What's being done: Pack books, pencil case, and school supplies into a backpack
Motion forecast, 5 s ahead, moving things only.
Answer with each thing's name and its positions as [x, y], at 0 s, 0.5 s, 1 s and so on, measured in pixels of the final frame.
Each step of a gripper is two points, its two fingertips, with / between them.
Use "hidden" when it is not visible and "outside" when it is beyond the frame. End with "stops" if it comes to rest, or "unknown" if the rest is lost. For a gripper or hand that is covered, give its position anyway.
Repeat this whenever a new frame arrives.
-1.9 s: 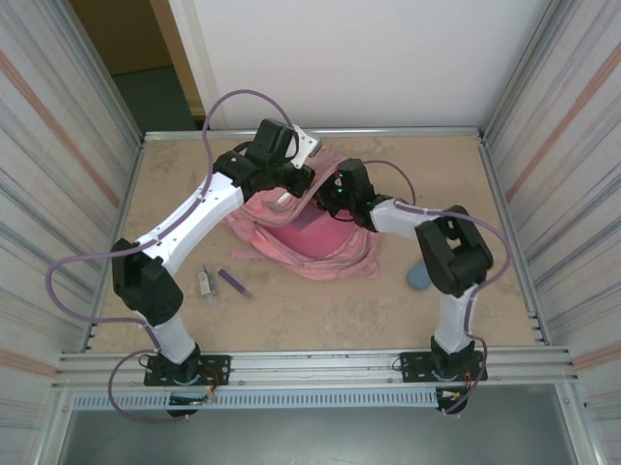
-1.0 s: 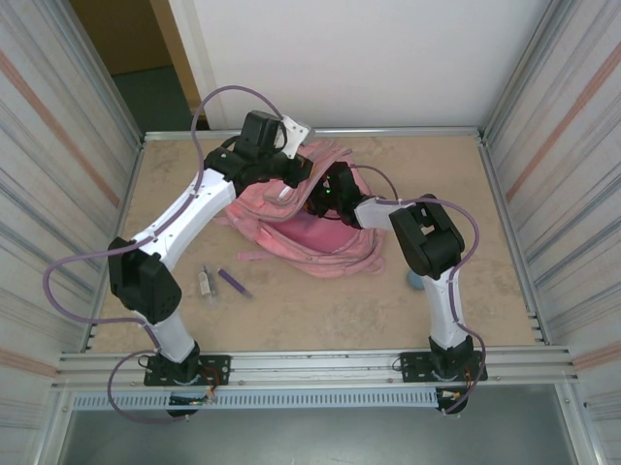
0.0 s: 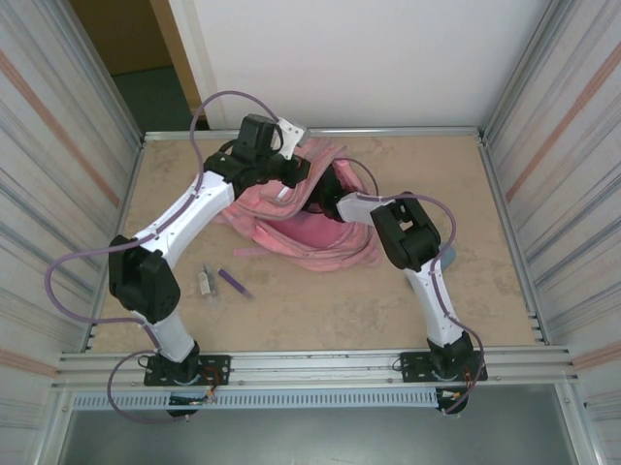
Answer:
pink backpack: [294, 203] [294, 203] [290, 199] [278, 189] stops
blue glasses case: [431, 266] [431, 266] [431, 266] [431, 266] [431, 267] [426, 267] [400, 253] [371, 228] [360, 222] [354, 205] [366, 200]
robot's left gripper: [309, 163]/[310, 164] [305, 166]/[306, 166] [306, 181]/[307, 182] [299, 181]/[307, 186] [330, 203]/[343, 216] [353, 238]/[366, 251] [364, 253]/[377, 262] [365, 245]/[372, 247] [350, 239]/[355, 239] [348, 226]/[350, 226] [352, 225]/[354, 222]
robot's right gripper: [278, 180]/[282, 186] [300, 186]/[307, 197] [356, 187]/[365, 198] [425, 223]/[451, 244] [435, 254]/[460, 279] [423, 260]/[439, 275] [391, 242]/[405, 255] [363, 223]/[376, 235] [364, 197]/[381, 212] [361, 193]/[371, 203] [350, 192]/[354, 196]

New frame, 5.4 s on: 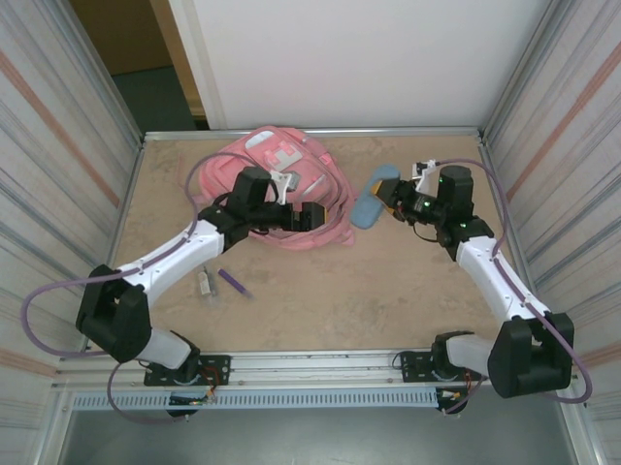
pink backpack: [278, 188] [278, 188] [278, 189] [281, 190] [287, 198] stops
blue glasses case: [375, 196] [391, 201] [395, 206] [379, 211] [336, 203] [306, 199] [299, 200] [298, 200] [295, 198] [291, 197] hidden
robot's left gripper: [302, 212]/[326, 214] [289, 216]/[312, 227] [295, 206]/[311, 213] [307, 199]/[308, 200] [292, 162]/[293, 162] [300, 164]/[301, 164] [297, 165]/[297, 165] [293, 166]/[293, 166] [295, 167]/[295, 167] [294, 168]/[295, 168] [291, 174]/[291, 174]
robot's right gripper: [374, 187]/[378, 194] [391, 191]/[396, 198] [399, 197]/[403, 205] [383, 206]/[387, 214] [333, 201]/[339, 208] [301, 184]/[307, 193] [289, 177]/[295, 188] [292, 185]/[300, 195] [289, 189]/[295, 196] [275, 192]/[281, 200] [304, 192]/[311, 203]

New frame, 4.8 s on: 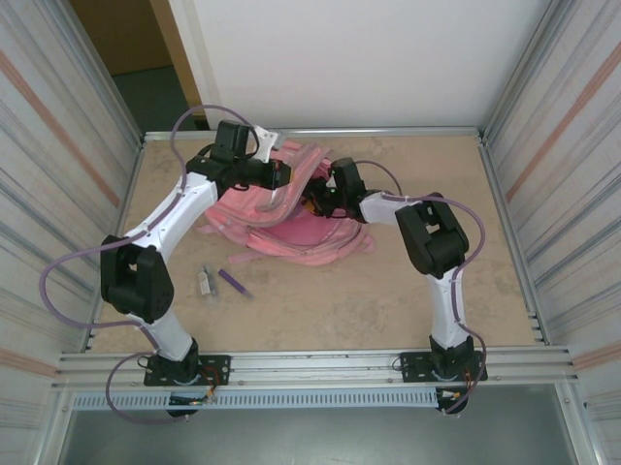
robot's left gripper: [291, 171]/[292, 171] [294, 185]/[294, 185] [272, 201]/[285, 200] [231, 222]/[241, 215] [241, 218]/[241, 218] [260, 227]/[260, 227] [266, 234]/[266, 234] [271, 236]/[271, 236] stops
robot's right gripper: [296, 190]/[303, 200] [337, 185]/[345, 196] [347, 178]/[360, 186] [294, 215]/[310, 216] [288, 232]/[305, 231] [308, 215]/[321, 216] [292, 240]/[303, 228] [279, 260]/[280, 241] [279, 244]/[280, 239] [280, 250]/[280, 245] [287, 225]/[298, 222]

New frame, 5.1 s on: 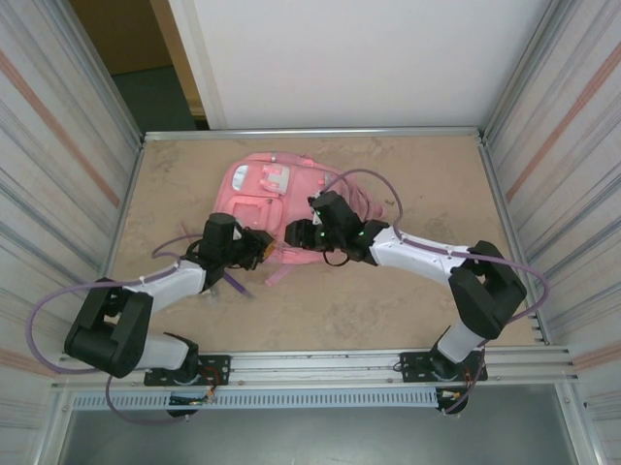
robot's left gripper: [274, 241]/[276, 238] [268, 247]/[270, 239] [268, 244]/[268, 244] [267, 244]/[267, 244] [263, 241]/[263, 241] [253, 236]/[253, 236] [247, 206]/[250, 201] [240, 222]/[249, 214] [261, 230]/[265, 227] [255, 217]/[255, 217] [225, 209]/[231, 201]
robot's right gripper: [287, 233]/[298, 235] [284, 250]/[294, 259] [276, 251]/[285, 259] [279, 251]/[280, 251] [300, 248]/[301, 248] [327, 246]/[328, 246] [312, 248]/[313, 247] [283, 248]/[284, 248] [274, 250]/[275, 250] [322, 242]/[323, 242] [295, 244]/[296, 243]

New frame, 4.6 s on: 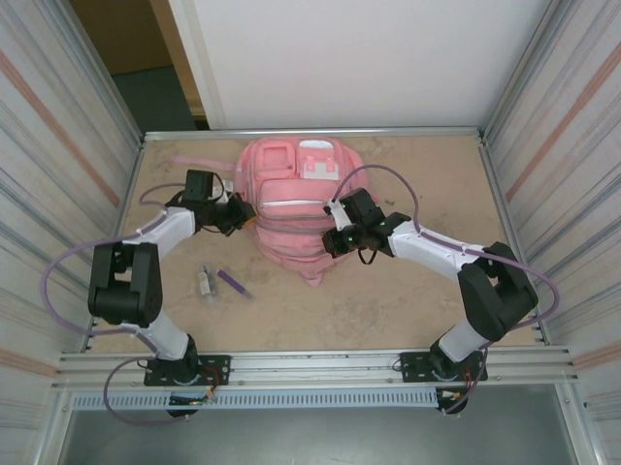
pink backpack: [302, 204] [299, 207] [290, 210] [289, 211] [287, 211] [288, 211] [290, 211] [290, 211] [291, 210] [294, 211] [297, 211]
purple highlighter: [235, 284] [235, 284] [229, 289] [227, 290] stops
robot's left gripper: [255, 213]/[256, 213] [235, 217]/[243, 208] [248, 241]/[255, 232] [252, 234]/[252, 233] [248, 235]/[249, 234] [248, 246]/[255, 237] [235, 234]/[244, 223] [256, 230]/[260, 224] [260, 220]/[260, 220] stops
robot's right gripper: [325, 241]/[326, 241] [284, 244]/[285, 244] [263, 254]/[264, 253] [280, 254]/[281, 253] [331, 231]/[332, 230] [348, 222]/[358, 219] [349, 194]/[378, 185] [323, 218]/[346, 203] [313, 232]/[324, 212] [313, 232]/[314, 229] [308, 244]/[308, 244]

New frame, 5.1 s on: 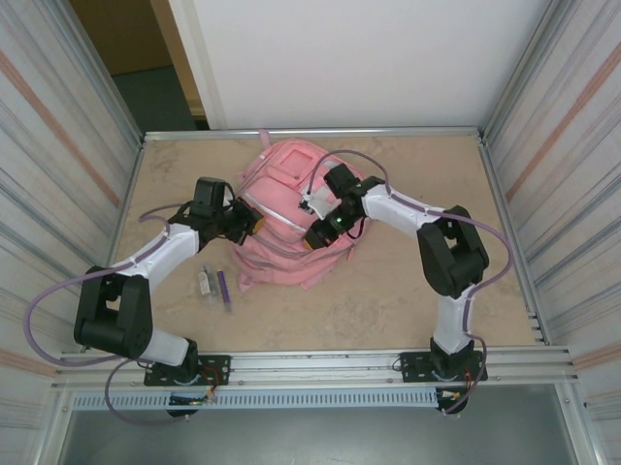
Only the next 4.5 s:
pink backpack: [298, 211] [303, 212] [308, 212] [308, 212] [307, 212] [305, 210] [316, 206] [345, 198] [338, 201] [331, 202]
robot's left gripper: [265, 217]/[265, 217] [268, 217]/[271, 213] [275, 220]/[285, 215] [292, 249]/[303, 249] [286, 256]/[299, 255] [288, 250]/[295, 250] [290, 243]/[290, 243] [280, 239]/[283, 240] [311, 233]/[325, 235] [309, 245]/[324, 246]
robot's right gripper: [305, 245]/[305, 244] [286, 255]/[291, 255] [297, 243]/[309, 245] [313, 229]/[325, 237] [306, 230]/[312, 235] [306, 229]/[307, 231] [312, 223]/[313, 224] [350, 213]/[351, 213] [338, 216]/[339, 217] [333, 217]/[333, 218]

